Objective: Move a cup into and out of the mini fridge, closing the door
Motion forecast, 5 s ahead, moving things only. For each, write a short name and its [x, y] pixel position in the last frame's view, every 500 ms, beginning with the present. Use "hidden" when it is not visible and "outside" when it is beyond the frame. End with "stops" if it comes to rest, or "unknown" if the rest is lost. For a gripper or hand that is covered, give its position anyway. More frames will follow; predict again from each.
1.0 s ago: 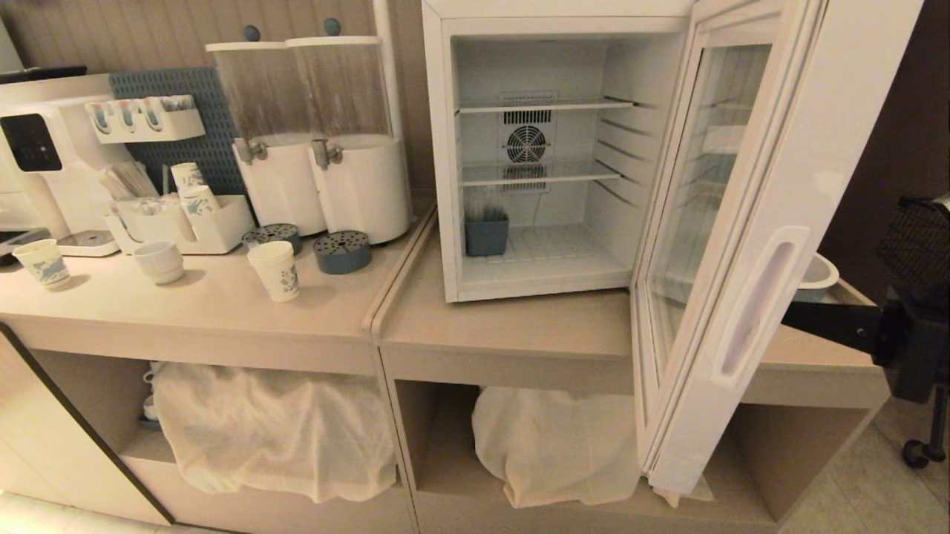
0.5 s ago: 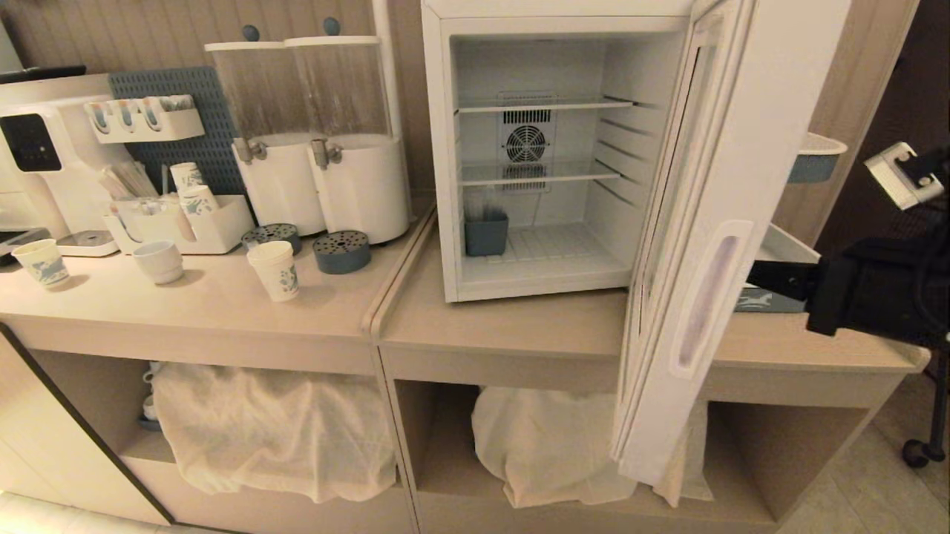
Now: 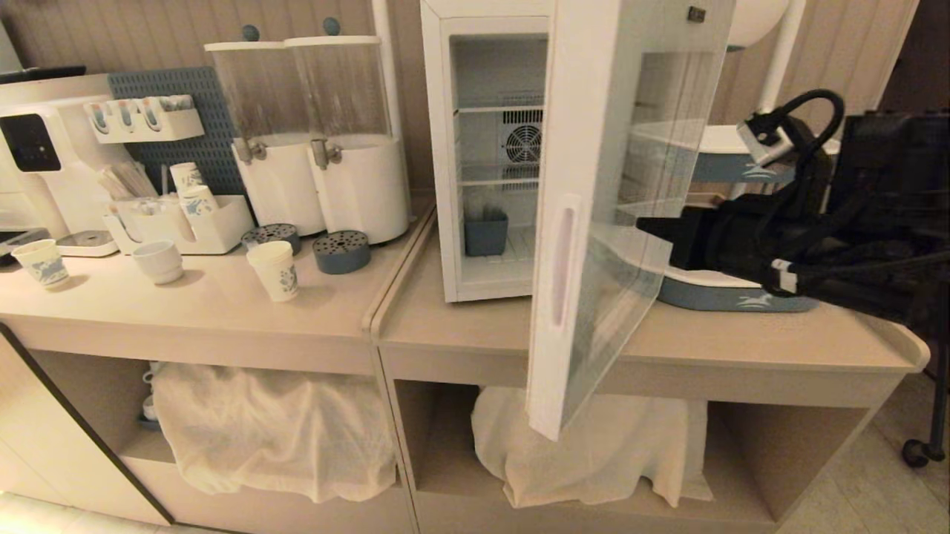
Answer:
mini fridge door with glass window: [622, 197] [588, 172] [570, 160] stops
robot's right gripper: [650, 227] [574, 208] [563, 179] [571, 193] [686, 167] [747, 55] outside stops

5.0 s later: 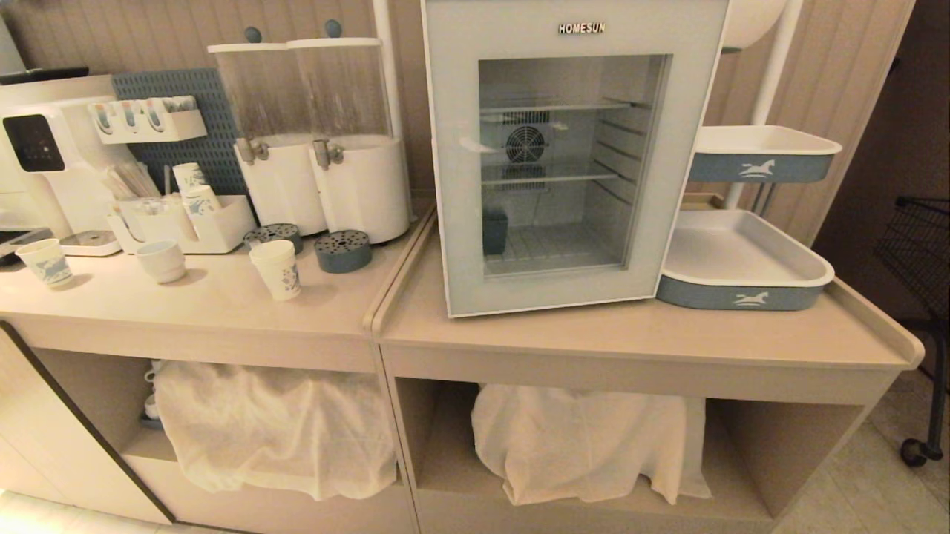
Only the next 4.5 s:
mini fridge door with glass window: [567, 157] [567, 157] [589, 157] [646, 156] [706, 156] [762, 156] [817, 156] [872, 156] [925, 156] [932, 159]

